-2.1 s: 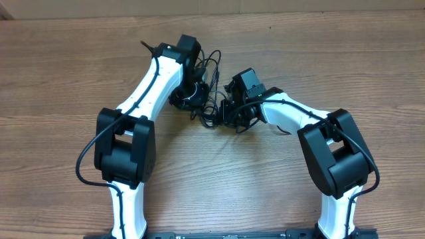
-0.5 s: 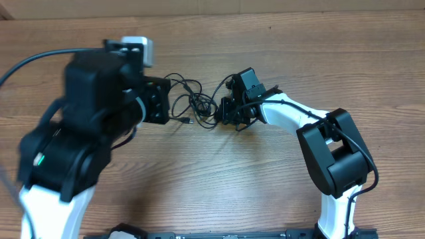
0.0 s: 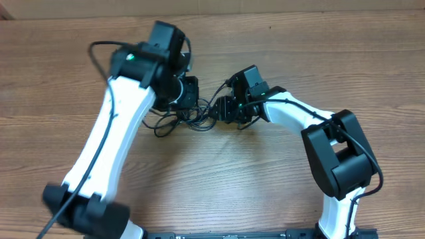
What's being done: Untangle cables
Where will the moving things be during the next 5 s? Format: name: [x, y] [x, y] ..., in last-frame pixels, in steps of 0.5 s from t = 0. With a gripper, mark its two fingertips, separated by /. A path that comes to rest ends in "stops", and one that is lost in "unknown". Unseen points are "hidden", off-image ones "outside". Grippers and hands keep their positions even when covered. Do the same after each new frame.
long black cable: [183, 117] [183, 117] [183, 117] [183, 117] [183, 117] [182, 117] [182, 116] [184, 111] [184, 105] [182, 101] [181, 102]
short black cable: [199, 115] [197, 116] [197, 116] [196, 116] [196, 116] [196, 115] [195, 114] [196, 110] [195, 105] [192, 102] [191, 103]
robot's left gripper: [191, 105]/[192, 105] [184, 117]/[185, 116] [183, 128]/[192, 124] [183, 127]/[191, 122] [180, 128]/[188, 122] [180, 126]/[188, 119] [179, 124]/[183, 121] [182, 118]/[183, 118] [182, 106]/[182, 106] [174, 92]/[174, 92] [170, 94]/[170, 94]
robot's right gripper: [210, 114]/[223, 116] [206, 107]/[219, 107] [199, 109]/[210, 107] [200, 109]/[209, 108] [199, 104]/[208, 103] [195, 109]/[204, 107] [195, 110]/[204, 107] [195, 113]/[202, 111] [195, 108]/[198, 107] [194, 110]/[199, 109] [196, 112]/[199, 111]

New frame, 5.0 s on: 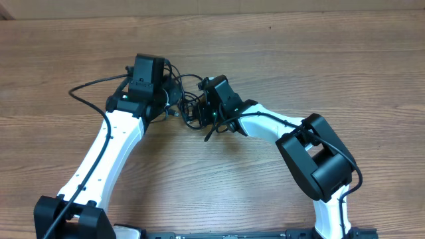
long black cable: [181, 102] [175, 109] [175, 108] [174, 107] stops
robot's left gripper: [170, 94]/[170, 94] [157, 114]/[168, 109] [166, 119]/[172, 113] [177, 119]/[182, 114] [183, 120]/[184, 120] [183, 116]/[183, 116] [178, 99]/[178, 99] [167, 81]/[167, 81] [160, 105]/[166, 94] [166, 122]/[181, 108] [174, 127]/[184, 115]

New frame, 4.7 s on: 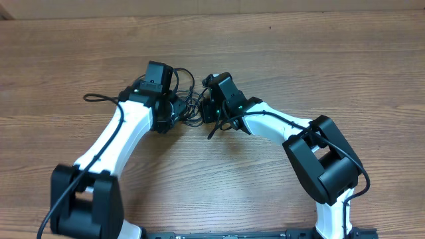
long black cable: [171, 106] [171, 105] [170, 105] [170, 105] [170, 105] [170, 105] [171, 104] [179, 100] [187, 94] [182, 94] [177, 99]
robot's left gripper: [170, 122]/[182, 110] [178, 123]/[181, 119] [174, 120]/[178, 115] [174, 121]/[178, 116] [176, 119]/[177, 118] [176, 118]/[176, 118] [178, 112]/[178, 111] [186, 102]/[187, 102] [191, 80]/[191, 80] [164, 76]/[164, 76] [147, 78]/[147, 78]
robot's right gripper: [201, 109]/[203, 108] [201, 109]/[204, 108] [201, 109]/[204, 108] [198, 107]/[205, 105] [197, 108]/[205, 105] [193, 109]/[206, 106] [193, 109]/[206, 106] [195, 109]/[205, 106] [193, 107]/[203, 105] [188, 105]/[198, 102] [189, 105]/[193, 103]

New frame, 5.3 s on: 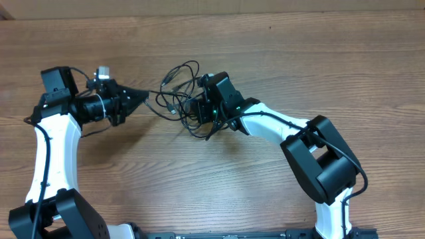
robot's left gripper: [148, 95]/[148, 95] [154, 109]/[164, 95] [155, 133]/[179, 112] [166, 141]/[185, 124] [168, 146]/[186, 128] [177, 139]/[186, 130] [176, 136]/[184, 128] [171, 133]/[178, 124] [175, 127]/[175, 127] [165, 99]/[165, 99] [147, 95]/[148, 94]

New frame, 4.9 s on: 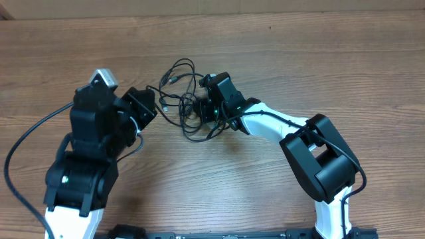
long black cable: [181, 108] [173, 119] [175, 120] [176, 121] [177, 121] [178, 115] [185, 99] [181, 90] [157, 90] [132, 101] [124, 121]
short black cable: [187, 96] [181, 96] [183, 96] [184, 97] [186, 97] [189, 93] [195, 88] [190, 93] [179, 103] [178, 111] [176, 116]
robot's left gripper: [150, 93]/[150, 93] [139, 116]/[149, 106] [149, 126]/[163, 115] [157, 125]/[173, 114] [164, 114]/[178, 104] [175, 100]/[175, 100] [188, 72]/[188, 72] [166, 56]/[166, 56] [130, 59]/[130, 59] [84, 79]/[84, 79] [40, 119]/[40, 119]
robot's right gripper: [197, 109]/[200, 108] [198, 109]/[201, 108] [197, 112]/[206, 110] [205, 105]/[220, 103] [203, 103]/[227, 101] stops

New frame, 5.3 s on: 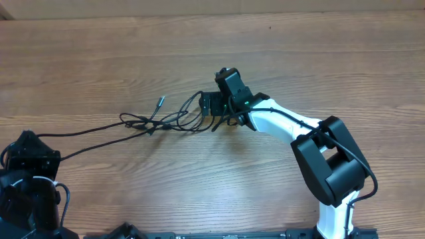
long black cable: [120, 133] [133, 117] [169, 108] [181, 120] [192, 133] [198, 141] [196, 143] [176, 149] [168, 147] [165, 141] [162, 139]
short black cable: [175, 119] [201, 103] [273, 89] [272, 89] [271, 89] [265, 88] [251, 85] [238, 90] [233, 91] [226, 93] [226, 95]
robot's left gripper: [26, 136]/[26, 136] [35, 128]/[35, 128] [63, 113]/[64, 113] [84, 126]/[84, 126] [123, 121]/[123, 121] [158, 128]/[158, 128] [159, 132]/[159, 132] [145, 139]/[151, 136] [136, 137]/[160, 128] [169, 116]/[191, 109] [187, 104]/[205, 94]
robot's right gripper: [203, 102]/[230, 100] [243, 85]/[269, 91] [310, 83]/[335, 98] [329, 86]/[352, 104] [305, 82]/[327, 99] [265, 87]/[290, 98] [225, 103]/[247, 110] [192, 126]/[216, 126] [204, 121]/[206, 121] [209, 121]/[209, 121] [201, 115]/[201, 115]

